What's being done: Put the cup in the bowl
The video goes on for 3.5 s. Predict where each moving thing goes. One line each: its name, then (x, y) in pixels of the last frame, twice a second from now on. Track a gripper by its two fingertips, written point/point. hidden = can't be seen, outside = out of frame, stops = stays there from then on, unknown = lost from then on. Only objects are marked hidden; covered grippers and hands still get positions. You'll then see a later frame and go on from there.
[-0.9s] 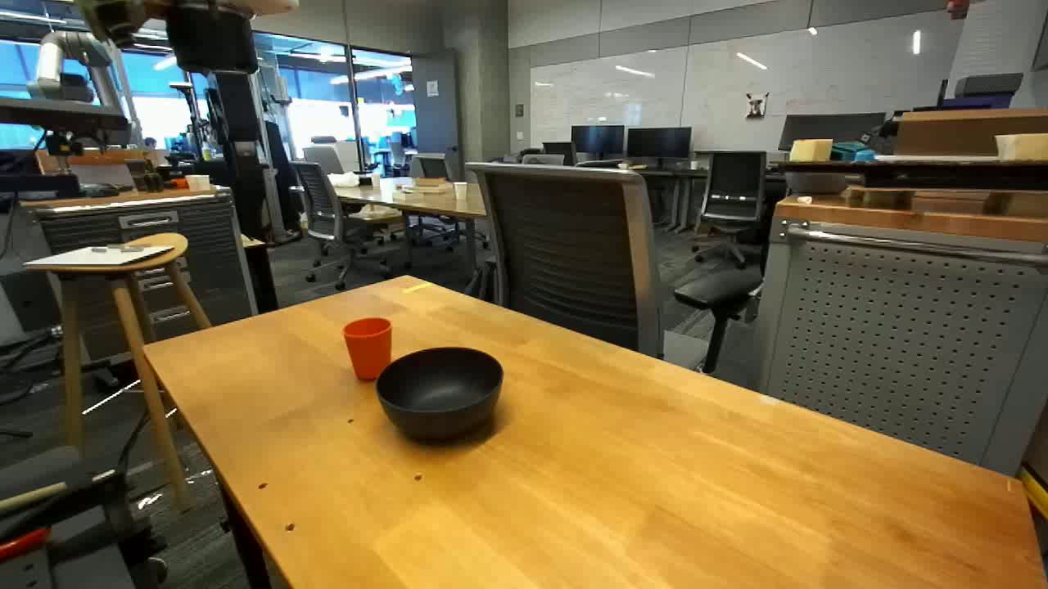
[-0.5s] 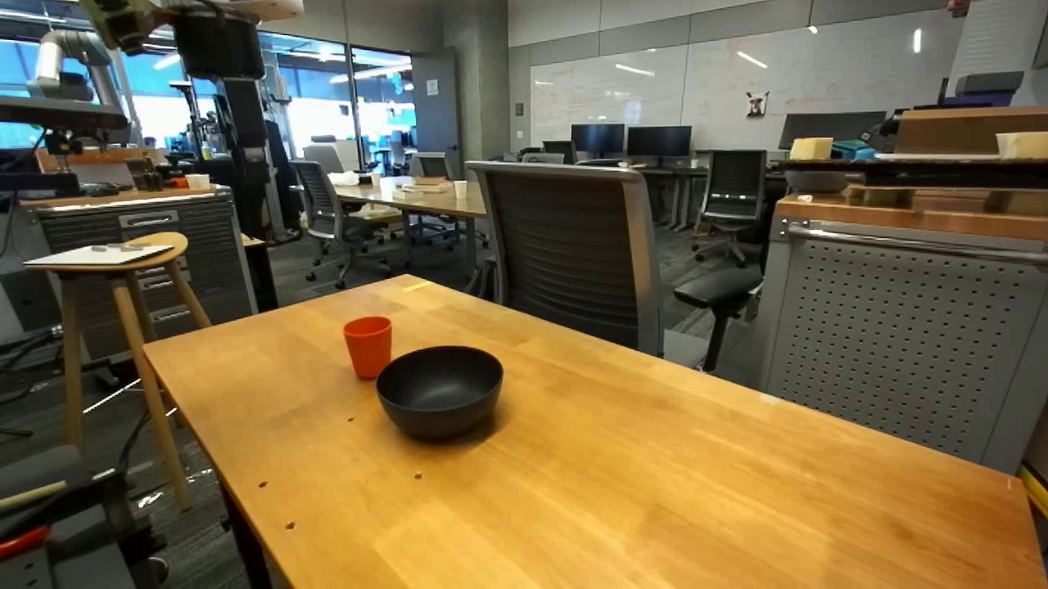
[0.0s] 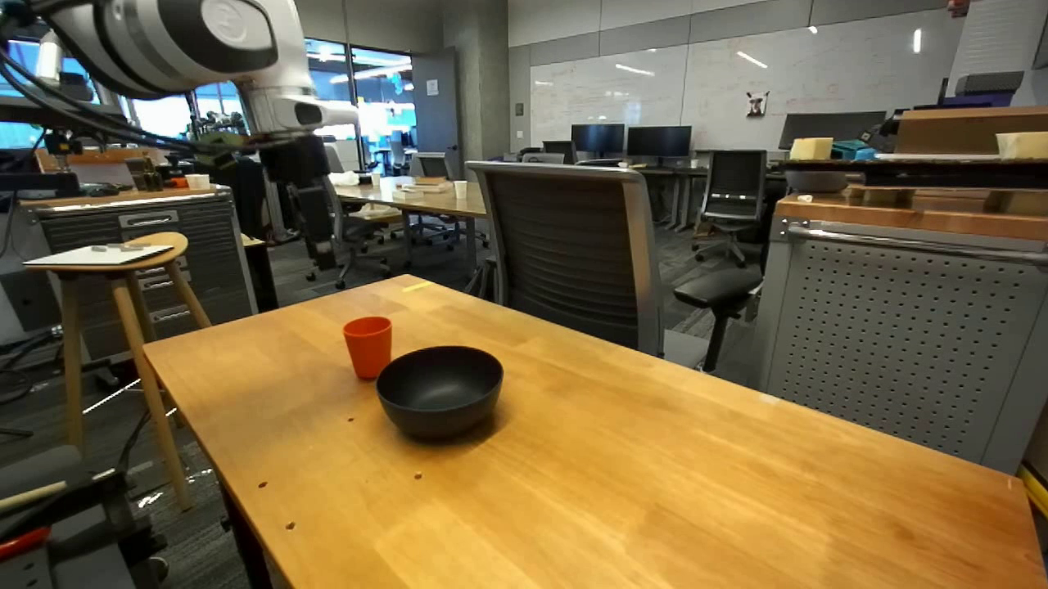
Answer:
orange plastic cup: (368, 349) (368, 349) (377, 345) (379, 338) (416, 304) (425, 335) (432, 357) (436, 367)
gripper: (329, 268)/(319, 258) (385, 325)/(372, 316) (396, 351)/(391, 346) (383, 343)/(382, 342) (424, 304)/(423, 304) (444, 315)/(445, 316) (434, 368)/(435, 367) (435, 364)/(437, 355)

